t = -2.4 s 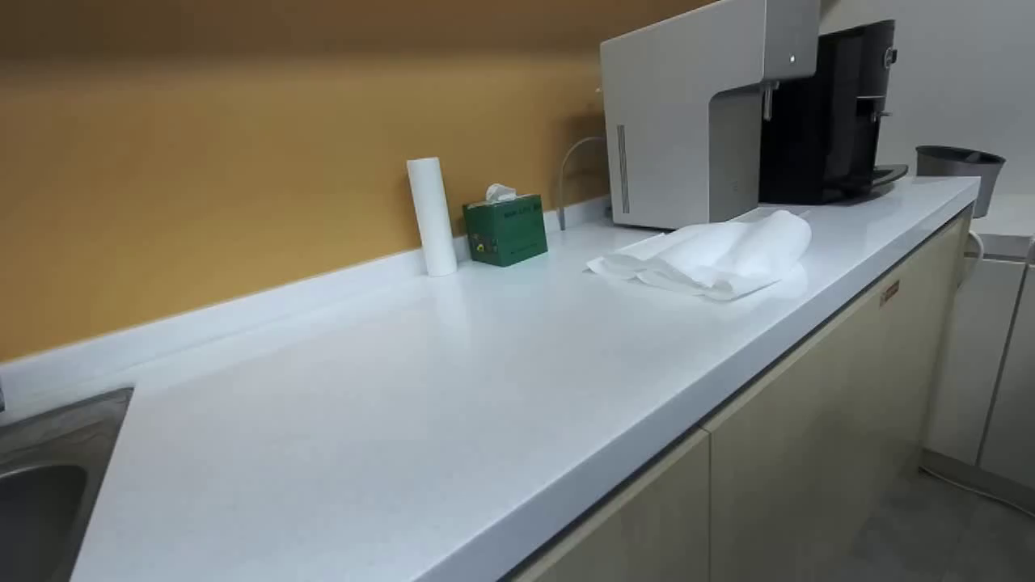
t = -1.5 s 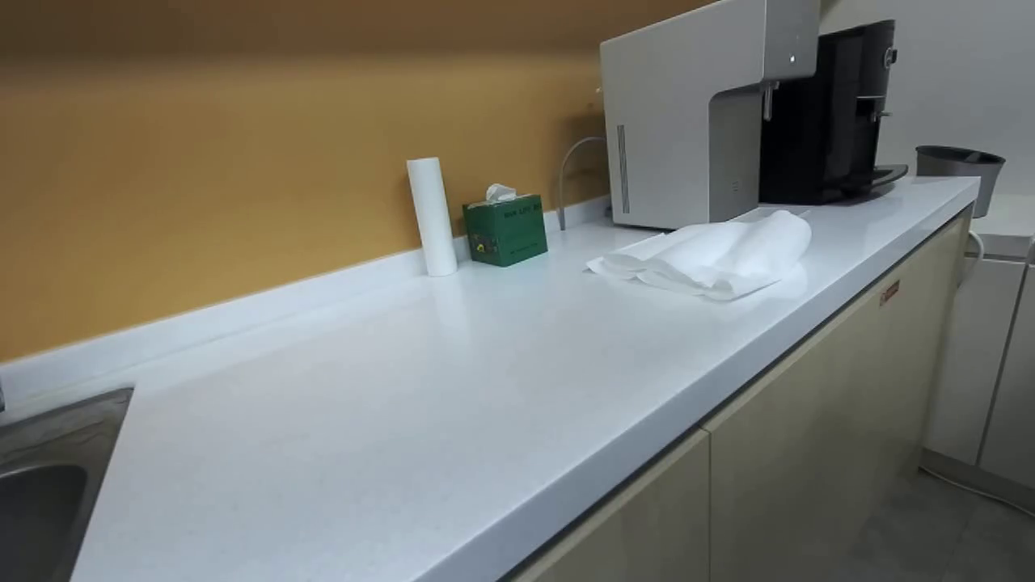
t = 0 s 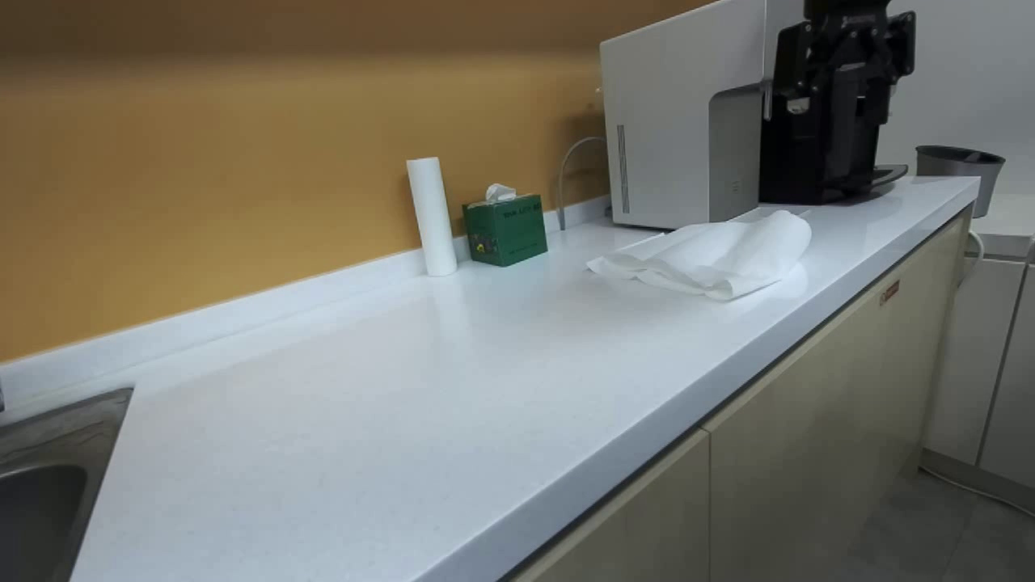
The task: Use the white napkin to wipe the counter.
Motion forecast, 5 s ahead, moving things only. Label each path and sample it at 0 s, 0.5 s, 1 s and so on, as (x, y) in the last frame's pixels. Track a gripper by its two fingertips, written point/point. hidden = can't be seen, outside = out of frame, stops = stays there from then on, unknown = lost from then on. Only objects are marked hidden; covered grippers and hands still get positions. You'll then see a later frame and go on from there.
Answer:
white napkin: (712, 255) (712, 255) (712, 255) (712, 256) (712, 259) (696, 264) (663, 282) (630, 305) (668, 296) (705, 287) (718, 281)
gripper: (870, 123)/(807, 134) (830, 168)/(773, 180) (797, 202)/(745, 216) (795, 213)/(745, 228) (785, 237)/(747, 249) (756, 253)/(744, 258) (717, 275)/(716, 275) (682, 302)/(681, 303) (725, 310)/(725, 310) (784, 288)/(783, 288) (784, 275)/(784, 275)

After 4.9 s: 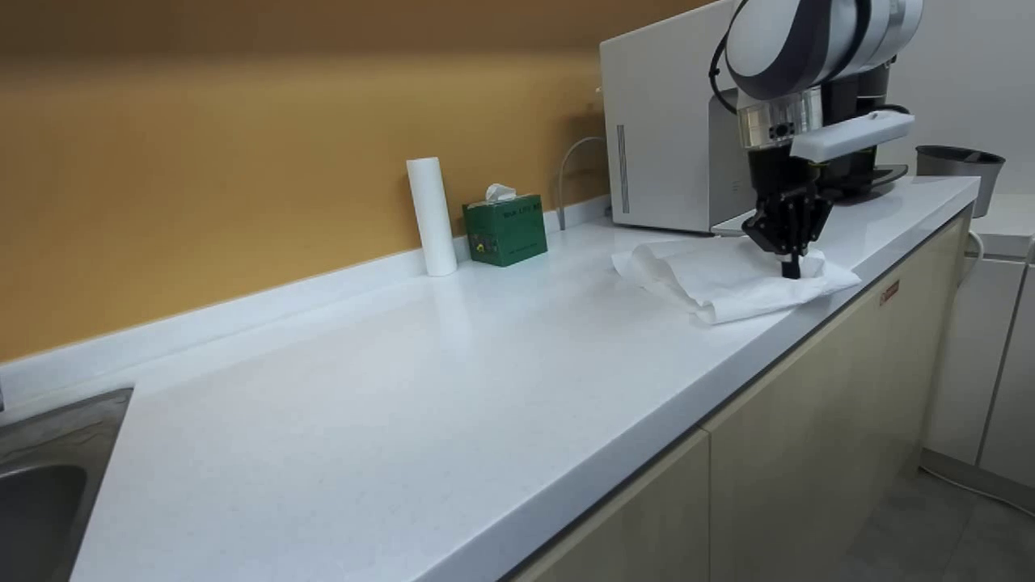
white napkin: (733, 280) (679, 286) (648, 295) (599, 293) (573, 279) (554, 263) (616, 250) (665, 271) (679, 305) (629, 318) (597, 306)
gripper: (794, 277)/(793, 277) (736, 281)/(736, 281) (703, 291)/(703, 291) (661, 291)/(660, 291) (590, 291)/(589, 291) (595, 272)/(595, 272) (660, 255)/(659, 255) (718, 269)/(718, 270) (752, 301)/(752, 301) (692, 309)/(692, 309) (649, 302)/(648, 302)

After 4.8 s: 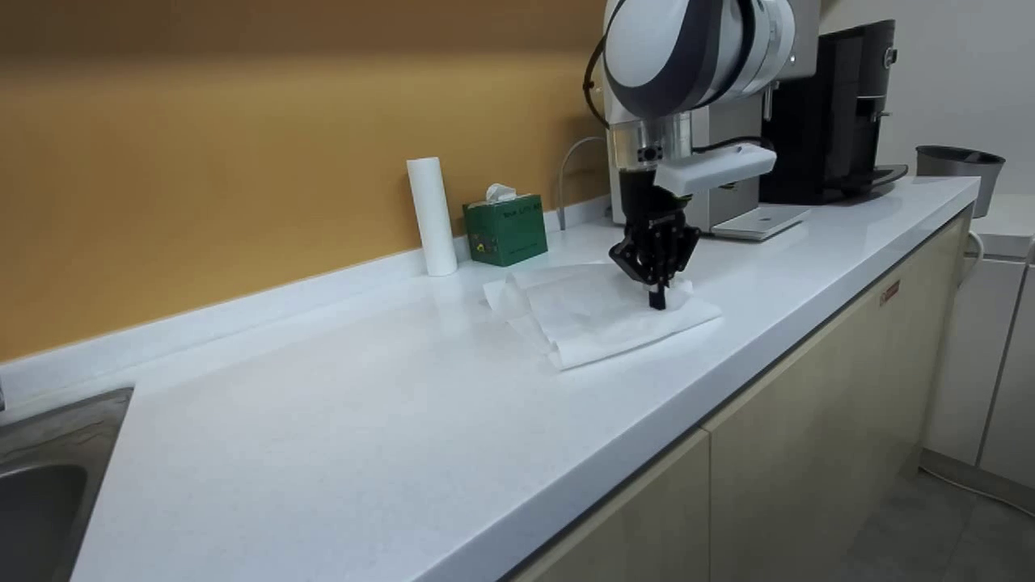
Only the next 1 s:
gripper: (659, 306)/(658, 306) (654, 293)/(647, 296) (663, 242)/(628, 251)

